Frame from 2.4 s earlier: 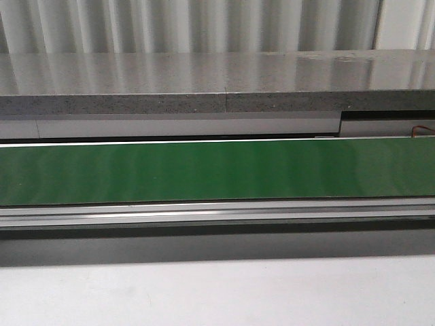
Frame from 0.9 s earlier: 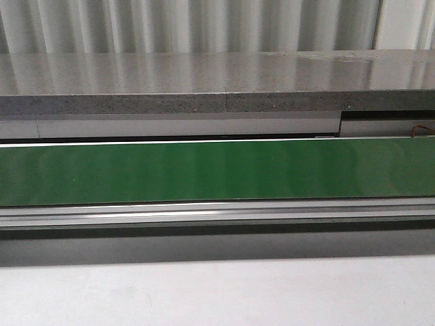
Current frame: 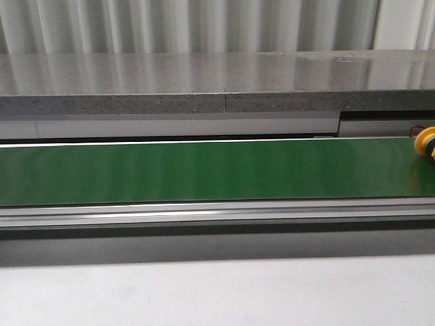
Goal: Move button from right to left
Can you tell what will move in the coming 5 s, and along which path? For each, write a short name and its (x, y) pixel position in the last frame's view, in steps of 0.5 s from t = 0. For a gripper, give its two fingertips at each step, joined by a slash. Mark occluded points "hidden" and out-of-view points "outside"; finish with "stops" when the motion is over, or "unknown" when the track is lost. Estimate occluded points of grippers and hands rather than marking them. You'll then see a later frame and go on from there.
yellow push button with black and blue body: (434, 156) (428, 156) (404, 157) (379, 158) (353, 159) (328, 160) (303, 160) (279, 161) (254, 161) (228, 162) (204, 163)
robot's left gripper: outside outside outside outside outside outside outside outside outside/(28, 83) (99, 124)/(146, 109) (164, 148)/(209, 133)

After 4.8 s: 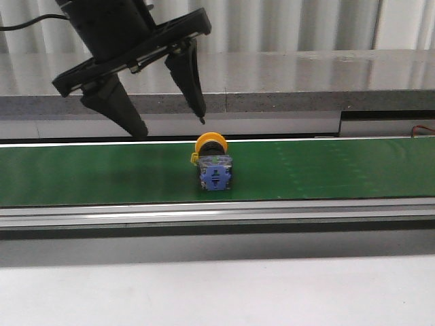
yellow push button with black and blue body: (212, 162) (191, 163) (175, 143) (94, 112) hidden hidden hidden hidden hidden hidden hidden
robot's left gripper: (143, 137)/(187, 121) (161, 174)/(205, 163) (165, 166)/(187, 162) (86, 106)/(109, 104) outside outside outside outside outside outside outside

